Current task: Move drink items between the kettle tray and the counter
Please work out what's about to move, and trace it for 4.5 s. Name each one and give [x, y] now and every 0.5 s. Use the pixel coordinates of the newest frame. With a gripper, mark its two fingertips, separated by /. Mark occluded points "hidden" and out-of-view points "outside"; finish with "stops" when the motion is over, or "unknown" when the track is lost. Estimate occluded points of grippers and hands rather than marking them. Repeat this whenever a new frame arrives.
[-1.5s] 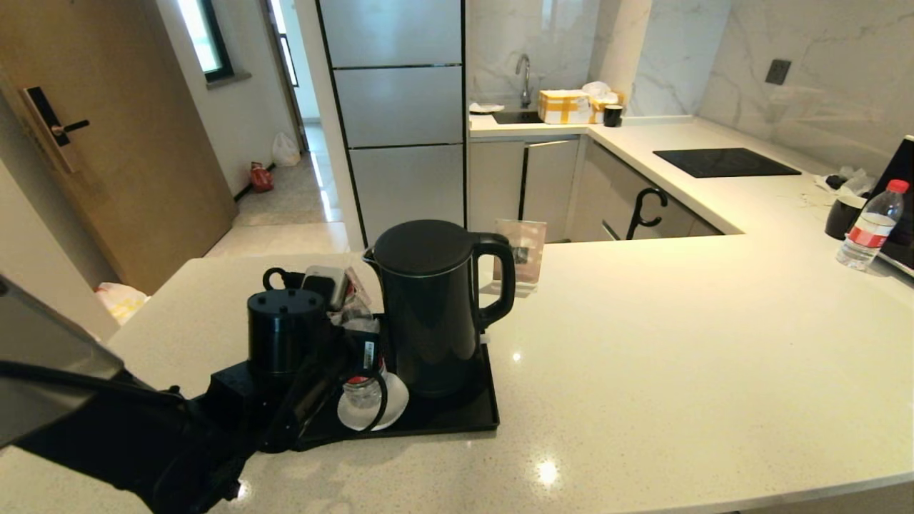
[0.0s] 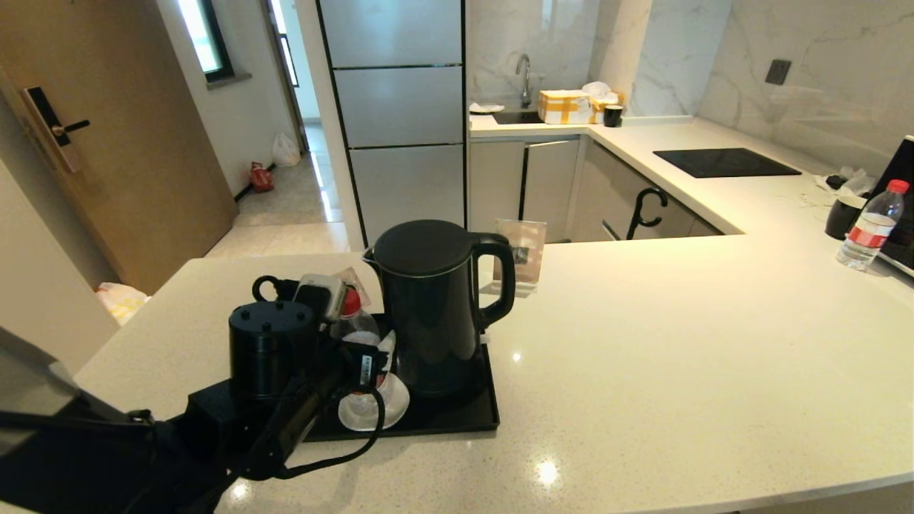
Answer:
robot's left gripper: [325, 320]/[394, 334] [278, 348]/[357, 365] [194, 372]/[254, 385] [44, 347]/[50, 348] outside outside outside outside outside outside

